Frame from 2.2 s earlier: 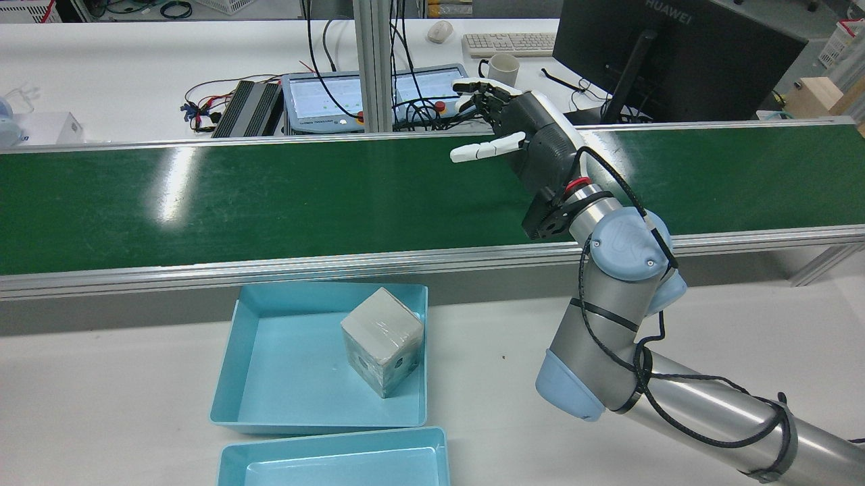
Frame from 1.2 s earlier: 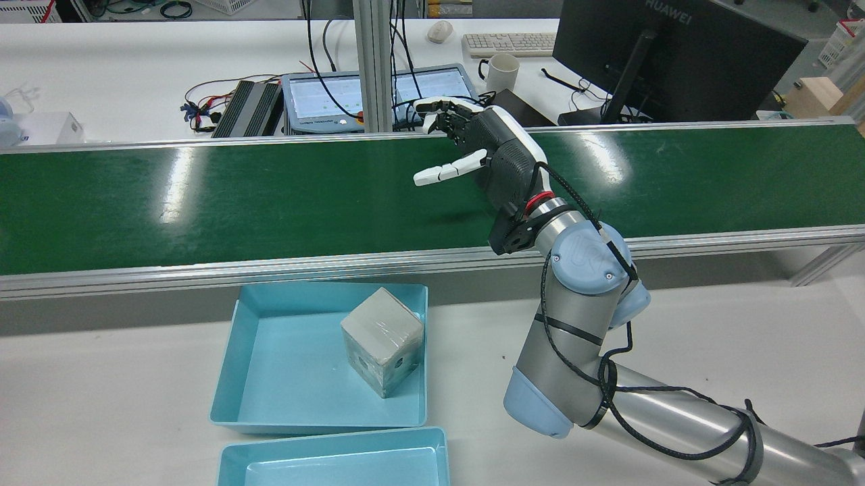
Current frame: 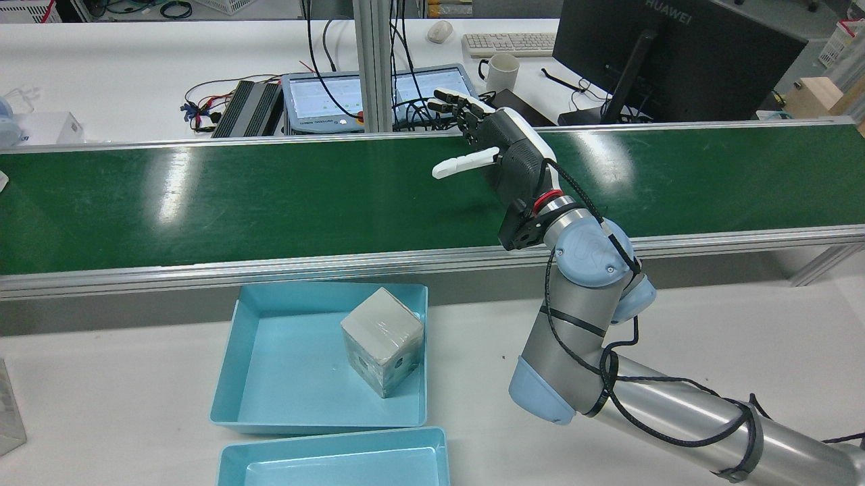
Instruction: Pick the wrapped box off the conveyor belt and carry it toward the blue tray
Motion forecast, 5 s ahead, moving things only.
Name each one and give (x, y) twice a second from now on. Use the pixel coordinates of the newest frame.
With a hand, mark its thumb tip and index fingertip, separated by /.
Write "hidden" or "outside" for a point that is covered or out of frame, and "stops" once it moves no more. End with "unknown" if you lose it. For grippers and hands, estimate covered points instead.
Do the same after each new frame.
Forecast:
plastic-wrapped white box: (0, 165) (0, 163) (5, 162) (26, 161) (48, 159) (72, 158) (97, 156) (125, 155) (155, 154) (183, 152) (212, 151)
five-fingered robot hand: (435, 173)/(435, 93) (426, 156)/(431, 78) (430, 155)/(430, 77) (430, 154)/(430, 78) (431, 153)/(430, 80) (430, 152)/(429, 80) (431, 151)/(428, 80) (433, 150)/(428, 82) (432, 149)/(428, 84) (429, 155)/(433, 84) (439, 159)/(438, 86)

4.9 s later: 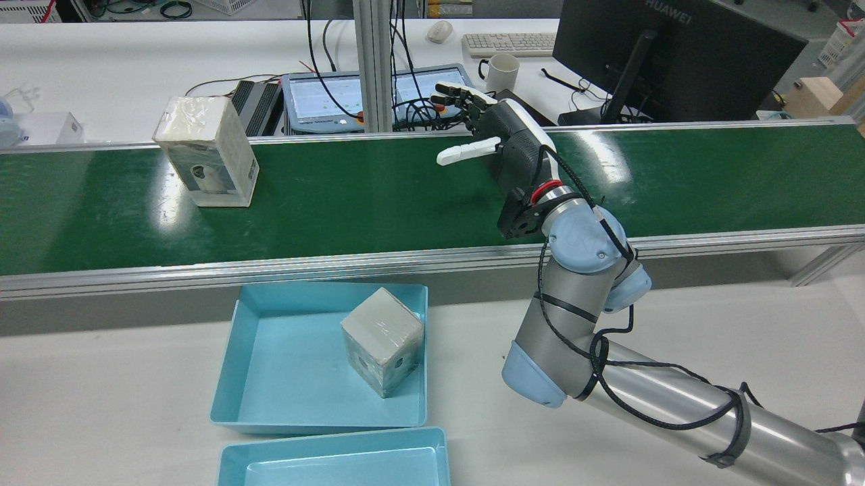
plastic-wrapped white box: (207, 151) (233, 150) (259, 149) (285, 148) (311, 147) (338, 146) (363, 145) (389, 143) (418, 143) (440, 143) (443, 144)
five-fingered robot hand: (439, 159)/(438, 86) (439, 158)/(439, 86) (440, 157)/(440, 87) (440, 156)/(440, 87) (441, 156)/(441, 89) (442, 163)/(442, 96) (440, 163)/(441, 97) (443, 167)/(444, 101) (438, 166)/(438, 101) (435, 173)/(430, 107) (434, 174)/(428, 115)

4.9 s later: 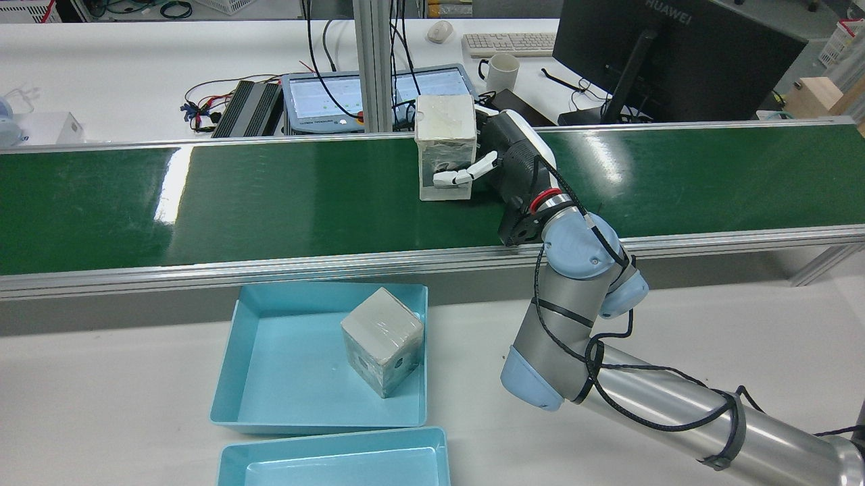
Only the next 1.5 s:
plastic-wrapped white box: (446, 146) (430, 135) (369, 188) (307, 242)
five-fingered robot hand: (437, 178)/(430, 119) (422, 154)/(422, 98) (360, 210)/(361, 149) (297, 268)/(298, 202)

